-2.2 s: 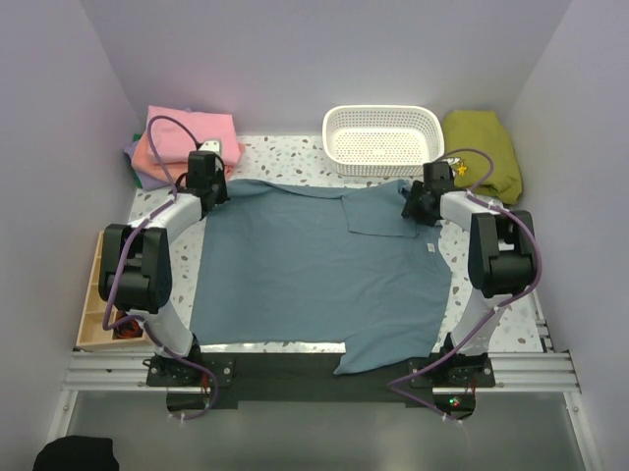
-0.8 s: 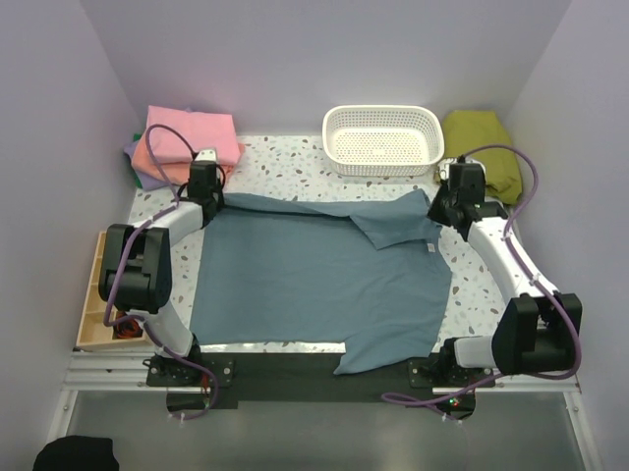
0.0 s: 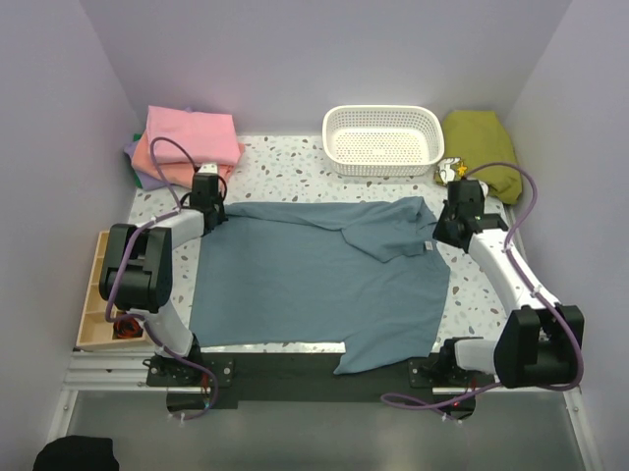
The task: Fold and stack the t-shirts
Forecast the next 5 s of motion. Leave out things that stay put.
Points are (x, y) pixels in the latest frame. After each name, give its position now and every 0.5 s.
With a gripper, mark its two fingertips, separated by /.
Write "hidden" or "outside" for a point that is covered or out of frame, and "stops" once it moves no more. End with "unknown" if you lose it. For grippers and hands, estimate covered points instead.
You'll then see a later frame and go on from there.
robot's left gripper: (214, 215)/(215, 215) (213, 222)/(222, 221) (215, 222)/(222, 221) (217, 223)/(220, 222) (213, 222)/(214, 222) (206, 226)/(208, 225) (186, 227)/(218, 219) (234, 210)/(261, 205) (233, 228)/(261, 223) (226, 242)/(255, 235) (231, 210)/(259, 204)
robot's right gripper: (440, 236)/(443, 237) (417, 238)/(428, 242) (415, 241)/(415, 241) (419, 229)/(419, 229) (437, 238)/(437, 238) (436, 246)/(436, 246) (436, 245)/(448, 249) (407, 228)/(418, 232) (401, 229)/(411, 233) (399, 235)/(409, 239) (399, 213)/(409, 218)

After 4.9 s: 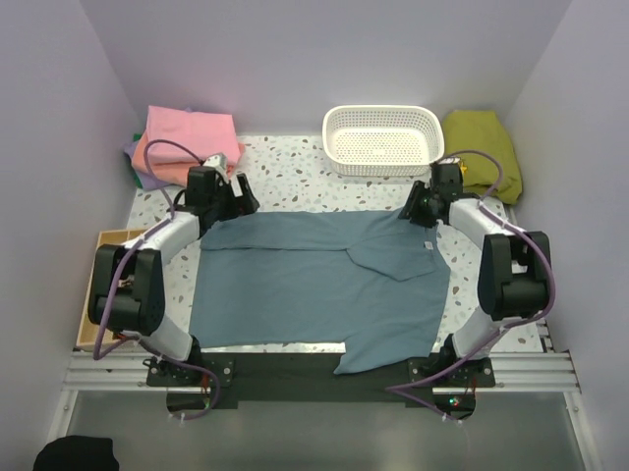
blue-grey t-shirt: (324, 281) (325, 279) (326, 257) stops
robot's left gripper: (230, 211)/(258, 205) (229, 223)/(256, 215) (235, 195)/(261, 188) (237, 189)/(266, 184) (211, 252)/(242, 242) (201, 283)/(230, 266) (196, 291)/(226, 273) (197, 296)/(227, 279) (198, 297)/(228, 280) (206, 295)/(227, 282) (212, 289)/(222, 284)
robot's right gripper: (400, 217)/(410, 221) (409, 215)/(419, 219) (420, 196)/(430, 201) (431, 171)/(444, 177) (420, 269)/(433, 276) (409, 313)/(423, 320) (416, 320)/(429, 329) (415, 325)/(429, 334) (414, 325)/(422, 331) (416, 323)/(416, 323) (415, 285)/(415, 285)

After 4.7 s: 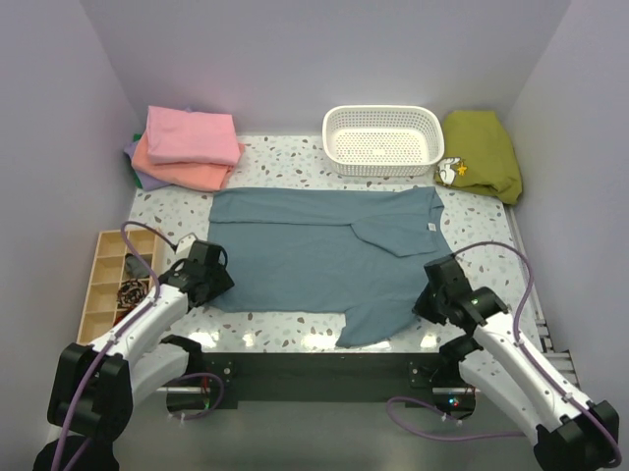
blue-grey t-shirt: (326, 255) (326, 253) (327, 241) (328, 234) stops
robot's left gripper: (208, 294)/(227, 283) (217, 282)/(219, 281) (219, 269)/(221, 268) (198, 249)/(227, 234) (204, 261)/(233, 247) (206, 275)/(234, 259) (207, 270)/(222, 259) (214, 265)/(215, 264) (214, 266)/(214, 266) (211, 261)/(211, 261) (208, 248)/(208, 248)
robot's right gripper: (414, 310)/(414, 310) (413, 274)/(413, 274) (420, 241)/(420, 241) (408, 217)/(425, 223) (408, 218)/(429, 226) (393, 268)/(411, 277) (391, 275)/(408, 284) (392, 278)/(409, 287) (390, 281)/(395, 284) (396, 266)/(396, 266) (404, 242)/(404, 242)

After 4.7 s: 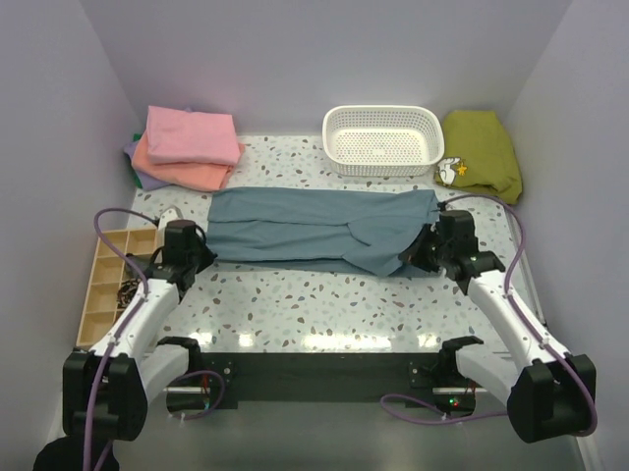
robot's left gripper: (209, 253)/(209, 253) (212, 249)/(212, 249) (218, 229)/(219, 229) (197, 235)/(225, 219) (211, 222)/(239, 207) (227, 228)/(253, 215) (230, 232)/(257, 219) stops
robot's right gripper: (401, 256)/(401, 256) (402, 235)/(402, 235) (393, 215)/(393, 215) (394, 187)/(410, 191) (386, 224)/(398, 228) (371, 219)/(381, 223) (348, 189)/(358, 193) (361, 197)/(373, 201) (367, 215)/(380, 217) (346, 207)/(359, 208) (373, 217)/(387, 220)

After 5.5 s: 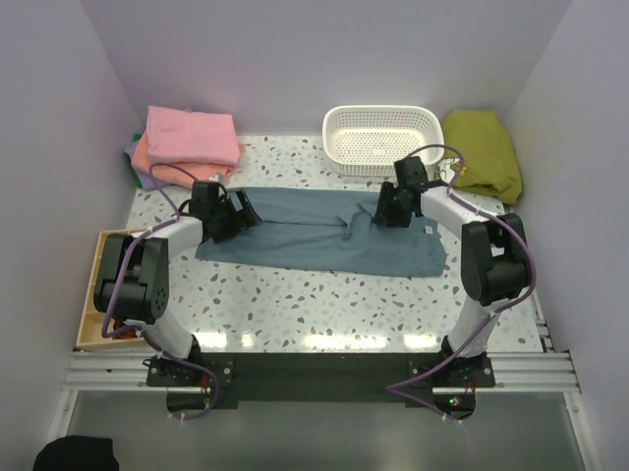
blue-grey t-shirt: (324, 231) (324, 231) (324, 231) (324, 231) (324, 231) (340, 250) (323, 291) (318, 304) (318, 305) (310, 301) (300, 286)
robot's left gripper: (235, 233)/(261, 221) (235, 232)/(261, 220) (236, 231)/(261, 219) (234, 215)/(260, 205) (254, 211)/(278, 203) (277, 267)/(301, 262) (299, 334)/(322, 336) (295, 252)/(328, 256) (320, 241)/(349, 250) (312, 220)/(339, 224) (288, 197)/(314, 195)
robot's right gripper: (374, 221)/(387, 224) (380, 208)/(381, 208) (383, 192)/(391, 195) (392, 184)/(402, 188) (385, 220)/(395, 223) (383, 212)/(393, 216) (327, 211)/(337, 210) (343, 204)/(356, 203) (388, 200)/(405, 201) (381, 245)/(397, 247) (373, 248)/(388, 250)

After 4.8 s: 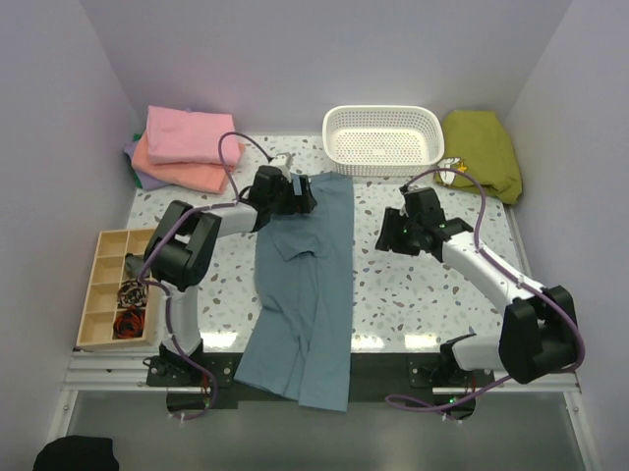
blue-grey t-shirt: (303, 292) (293, 273) (285, 259) (279, 244) (278, 240) (278, 240) (278, 240) (278, 240) (281, 242) (285, 243) (286, 243)
robot's left gripper: (289, 203)/(315, 203) (276, 183)/(301, 180) (268, 169)/(293, 165) (261, 161)/(286, 156) (262, 165)/(287, 162) (233, 213)/(264, 206) (218, 279)/(247, 263) (218, 311)/(245, 292) (217, 313)/(246, 294) (221, 313)/(249, 295) (226, 309)/(256, 295)
robot's right gripper: (376, 246)/(392, 249) (371, 253)/(385, 255) (367, 259)/(381, 261) (359, 256)/(373, 258) (347, 261)/(360, 262) (339, 286)/(352, 285) (325, 321)/(339, 318) (319, 321)/(333, 318) (316, 319)/(316, 319) (340, 317)/(340, 317) (340, 308)/(362, 304)

